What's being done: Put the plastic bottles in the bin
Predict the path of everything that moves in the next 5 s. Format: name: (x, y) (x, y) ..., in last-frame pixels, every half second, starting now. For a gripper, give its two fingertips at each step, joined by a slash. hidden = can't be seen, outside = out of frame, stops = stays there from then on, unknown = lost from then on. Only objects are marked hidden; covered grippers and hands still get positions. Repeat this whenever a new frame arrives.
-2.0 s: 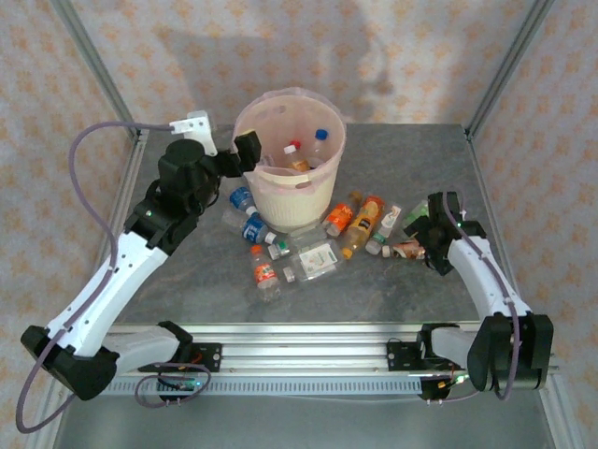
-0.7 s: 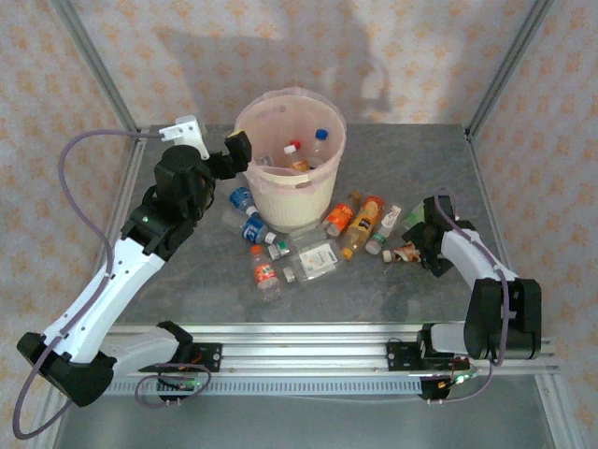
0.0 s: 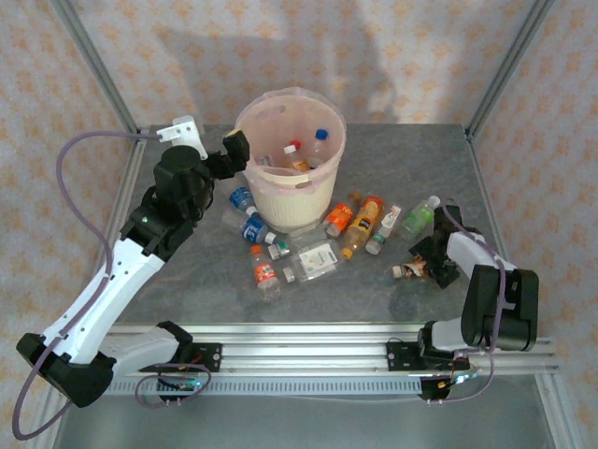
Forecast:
brown-labeled bottle with white cap: (421, 268) (427, 269) (430, 224) (401, 161) (348, 105) (312, 91) (293, 109) (277, 129) (274, 138) (275, 144) (275, 150)
robot's left gripper: (196, 142)/(235, 132) (193, 143)/(233, 133) (184, 150)/(224, 137) (183, 153)/(222, 140) (195, 158)/(233, 146) (203, 171)/(240, 162) (211, 182)/(248, 175) (213, 188)/(249, 180) stops
robot's right gripper: (419, 257)/(438, 279) (423, 263)/(436, 277) (431, 214)/(445, 228) (398, 146)/(416, 156) (337, 92)/(357, 95) (297, 83)/(317, 84) (283, 103)/(301, 101) (266, 127)/(283, 125) (264, 141)/(280, 138) (262, 146)/(286, 141) (259, 145)/(291, 138)

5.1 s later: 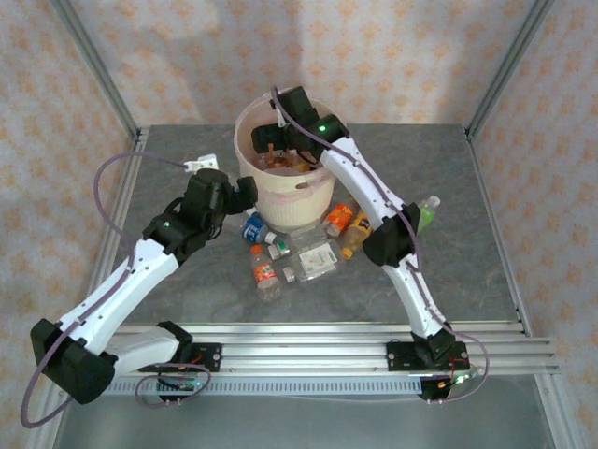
clear bottle with orange cap and label: (264, 274) (264, 274) (264, 274) (264, 274) (264, 274) (264, 274) (263, 275) (253, 274) (243, 265) (231, 235) (246, 185)
robot's left gripper: (211, 190)/(247, 182) (199, 190)/(236, 180) (168, 200)/(201, 180) (188, 235)/(218, 216) (221, 265)/(250, 249) (238, 276)/(270, 266) (242, 278)/(271, 270) (242, 278)/(264, 272) (233, 269)/(250, 264) (202, 234)/(221, 225) (167, 193)/(187, 182)
robot's right gripper: (259, 140)/(291, 134) (272, 102)/(309, 96) (323, 112)/(365, 110) (380, 155)/(423, 163) (391, 180)/(431, 191) (400, 184)/(439, 198) (398, 186)/(436, 200) (398, 186)/(436, 201) (397, 187)/(435, 202) (398, 188)/(435, 204) (401, 190)/(438, 207)

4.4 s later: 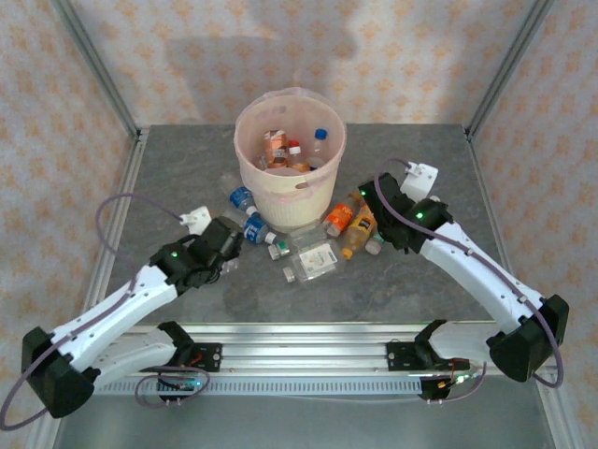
clear bottle with orange cap and label: (228, 245) (243, 195) (258, 145) (273, 95) (294, 113) (306, 137) (308, 144) stops
robot's left gripper: (210, 244)/(228, 237) (169, 204)/(188, 193) (191, 135)/(212, 126) (256, 92)/(278, 89) (283, 106)/(303, 106) (287, 121)/(309, 120) (279, 133)/(303, 130) (247, 118)/(284, 109) (216, 131)/(254, 120) (170, 166)/(205, 147) (141, 190)/(172, 165)
robot's right gripper: (398, 187)/(435, 202) (401, 190)/(438, 207) (401, 190)/(438, 207) (401, 190)/(438, 207) (402, 190)/(438, 207) (401, 191)/(438, 208) (400, 189)/(437, 206) (398, 190)/(434, 208) (399, 200)/(431, 220) (408, 213)/(437, 235) (408, 216)/(437, 237)

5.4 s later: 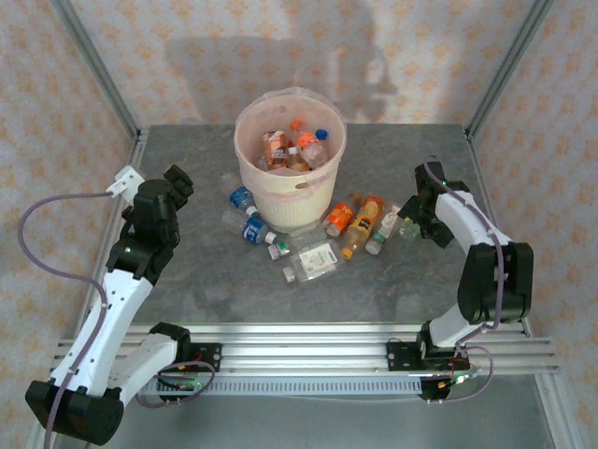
bottle with light green label: (419, 218) (419, 218) (420, 218) (421, 217) (427, 214) (424, 200) (381, 164) (339, 129) (294, 107) (274, 133) (262, 147)
robot's left gripper: (140, 198)/(169, 171) (141, 199)/(169, 172) (144, 200)/(172, 173) (147, 200)/(174, 173) (147, 200)/(174, 173) (147, 200)/(174, 173) (150, 200)/(176, 173) stops
robot's right gripper: (411, 219)/(439, 238) (411, 204)/(437, 222) (417, 206)/(441, 221) (414, 211)/(435, 225) (415, 217)/(431, 227) (433, 195)/(447, 205) (407, 141)/(424, 150) (339, 104)/(357, 109) (284, 104)/(301, 108) (260, 132)/(276, 135) (252, 137)/(277, 142)

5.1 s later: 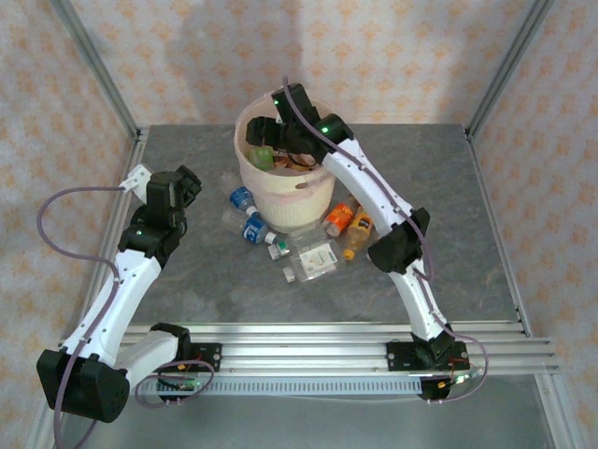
clear bottle with white and green label: hidden hidden (385, 235) (385, 235) (385, 235) (387, 235) (390, 237) (392, 239) (394, 235) (397, 205) (378, 150)
robot's right gripper: (251, 135)/(277, 139) (263, 124)/(292, 127) (329, 136)/(365, 139) (386, 179)/(420, 192) (385, 220)/(417, 236) (379, 225)/(407, 238) (384, 225)/(407, 237) (384, 230)/(405, 240) (388, 231)/(404, 238) (396, 197)/(413, 205) (376, 139)/(394, 147)

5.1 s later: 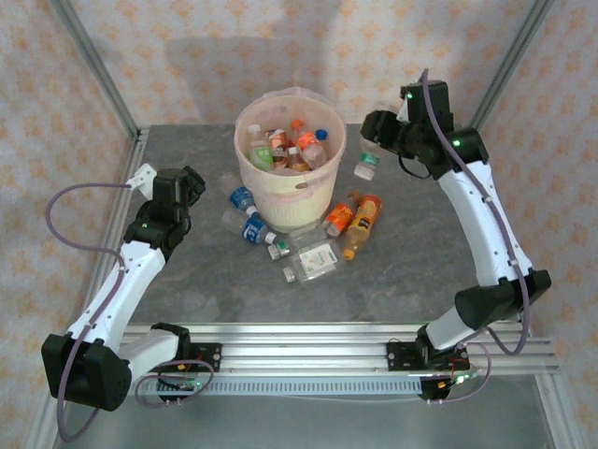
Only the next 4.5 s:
clear bottle with white and green label: (375, 139) (330, 109) (306, 114) (289, 127) (283, 138) (275, 149) (271, 153) stops
robot's right gripper: (367, 127)/(385, 135) (319, 97)/(336, 103) (294, 104)/(311, 110) (275, 119)/(291, 124) (270, 126)/(288, 130) (267, 124)/(290, 130) (269, 127)/(293, 131) (303, 123)/(332, 125) (351, 160)/(384, 163) (383, 185)/(411, 196)

